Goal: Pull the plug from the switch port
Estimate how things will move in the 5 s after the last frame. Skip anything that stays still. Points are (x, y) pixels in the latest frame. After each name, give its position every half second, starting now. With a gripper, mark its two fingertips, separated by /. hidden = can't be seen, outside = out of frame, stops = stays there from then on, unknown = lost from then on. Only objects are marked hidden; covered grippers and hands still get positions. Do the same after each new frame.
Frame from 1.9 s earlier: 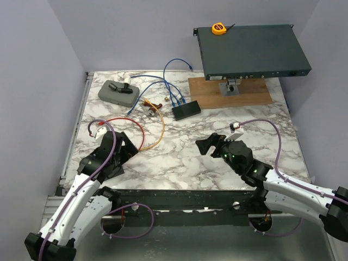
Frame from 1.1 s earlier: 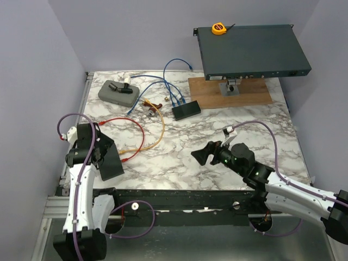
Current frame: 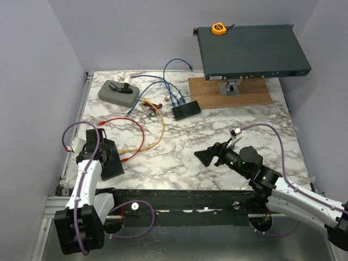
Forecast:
dark grey network switch: (110, 162) (110, 162) (110, 162) (116, 159) (128, 156) (134, 153) (134, 153) (134, 153) (136, 152) (138, 152) (142, 152)
red ethernet cable: (129, 135) (129, 135) (129, 135) (131, 133) (135, 128) (136, 126) (136, 126) (136, 126) (140, 126) (143, 126) (148, 127)
yellow ethernet cable: (149, 131) (149, 131) (149, 131) (151, 128) (155, 120) (157, 119) (157, 119) (157, 119) (158, 119) (160, 119) (162, 120)
robot's left gripper: (104, 163)/(110, 147) (102, 166)/(109, 149) (97, 177)/(103, 159) (106, 171)/(114, 155) (123, 166)/(134, 153) (129, 163)/(141, 150) (116, 167)/(125, 151) (119, 162)/(129, 148) (122, 169)/(128, 156) (125, 164)/(131, 154) (134, 162)/(140, 154)
robot's right gripper: (195, 152)/(207, 148) (195, 154)/(207, 150) (195, 154)/(207, 150) (196, 153)/(208, 149) (196, 154)/(208, 151) (193, 157)/(206, 153) (163, 154)/(175, 150) (147, 153)/(157, 148) (143, 153)/(150, 150) (144, 157)/(149, 154) (152, 160)/(156, 158)

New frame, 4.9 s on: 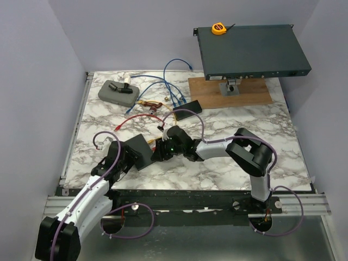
dark grey network switch: (140, 152) (148, 153) (150, 153) (150, 153) (152, 152) (160, 153) (164, 153) stops
red ethernet cable: (146, 127) (157, 127) (159, 127) (159, 127) (162, 127) (174, 131) (179, 133) stops
yellow ethernet cable: (162, 120) (165, 120) (165, 120) (165, 120) (166, 120) (173, 123) (176, 124) stops
reddish-brown faucet: (153, 106) (153, 106) (153, 106) (153, 106) (153, 106) (158, 111) (160, 114) stops
small black network switch: (188, 110) (190, 109) (190, 109) (190, 109) (191, 109) (194, 108) stops
robot's left gripper: (134, 162)/(140, 154) (143, 163)/(150, 156) (140, 164)/(148, 155) (137, 166)/(143, 157) (145, 160)/(151, 154) (154, 158)/(161, 154) (147, 155)/(157, 149) (148, 167)/(158, 162) (153, 178)/(164, 177) (156, 175)/(167, 174) (158, 172)/(167, 170)
robot's right gripper: (152, 159)/(155, 157) (165, 168)/(168, 166) (165, 163)/(173, 160) (161, 160)/(167, 158) (164, 161)/(168, 160) (172, 166)/(176, 164) (171, 151)/(179, 147) (164, 135)/(172, 132) (161, 136)/(168, 132) (162, 139)/(169, 135) (164, 139)/(169, 136)

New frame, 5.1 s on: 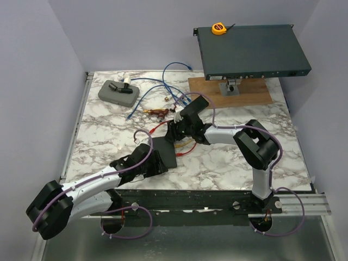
dark grey network switch: (164, 153) (170, 155) (173, 153) (171, 152) (171, 152) (169, 152) (167, 151) (166, 151) stops
red ethernet cable: (179, 134) (190, 146) (197, 153) (196, 161) (196, 162) (195, 162) (194, 163) stops
yellow ethernet cable: (176, 125) (190, 135) (199, 145) (202, 158) (202, 158) (202, 160) (202, 163) (202, 165) stops
reddish-brown faucet: (160, 114) (177, 121) (192, 128) (204, 135) hidden hidden hidden hidden (223, 156) (227, 154) (232, 151)
robot's left gripper: (158, 172)/(167, 169) (159, 169)/(167, 166) (158, 161)/(167, 157) (153, 150)/(161, 145) (148, 160)/(157, 155) (156, 159)/(166, 154) (147, 156)/(156, 150) (147, 155)/(156, 150) (147, 156)/(156, 151) (147, 154)/(156, 149) (148, 154)/(157, 148)
robot's right gripper: (165, 139)/(170, 136) (177, 143)/(182, 142) (184, 146)/(189, 146) (183, 149)/(191, 149) (180, 148)/(189, 147) (178, 150)/(187, 149) (170, 153)/(178, 152) (182, 149)/(190, 149) (201, 144)/(211, 145) (211, 139)/(221, 141) (205, 156)/(216, 157)

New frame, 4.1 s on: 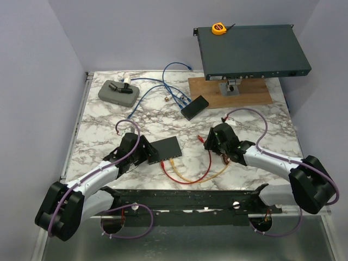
reddish-brown faucet: (223, 156) (228, 153) (233, 151) (238, 148) (242, 145) (247, 142) (252, 140) (256, 137) (261, 134) (266, 132) (270, 129)
robot's right gripper: (205, 143)/(215, 146) (210, 140)/(220, 142) (206, 158)/(217, 160) (217, 151)/(230, 157) (225, 134)/(236, 141) (250, 129)/(256, 137) (250, 120)/(259, 131) (245, 129)/(246, 129) (259, 131)/(259, 131) (214, 123)/(219, 126) (180, 144)/(189, 145)

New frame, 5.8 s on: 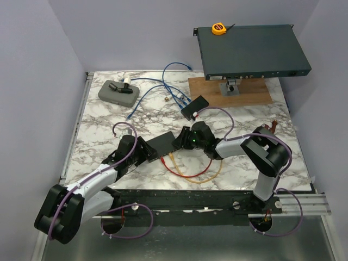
robot's left gripper: (148, 156)/(156, 150) (141, 152)/(151, 144) (146, 149)/(153, 143) (152, 148)/(156, 145) (152, 146)/(155, 144) (153, 148)/(154, 147) (153, 148)/(155, 147) (154, 149)/(156, 148) (156, 151)/(157, 150) (160, 153)/(162, 152) (163, 151)/(165, 150)
robot's right gripper: (172, 143)/(177, 144) (174, 140)/(182, 140) (175, 152)/(181, 153) (172, 156)/(177, 158) (169, 154)/(173, 156) (169, 154)/(171, 155) stops

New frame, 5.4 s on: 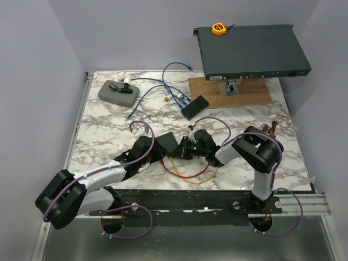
robot's left gripper: (163, 152)/(167, 151) (164, 153)/(167, 151) (164, 152)/(168, 150) (166, 151)/(169, 149) (167, 150)/(170, 148) (163, 153)/(168, 152) (167, 159)/(171, 158) (166, 160)/(171, 159) (165, 159)/(170, 157) (168, 155)/(176, 152) (160, 151)/(167, 148)
robot's right gripper: (170, 156)/(171, 156) (170, 156)/(171, 157) (171, 158)/(172, 158) (173, 159)/(173, 159) (175, 161)/(176, 161) (174, 160)/(175, 160) (170, 159)/(171, 159) (171, 159)/(171, 159) (173, 162)/(173, 162) (173, 162)/(175, 162) (181, 164)/(188, 162)

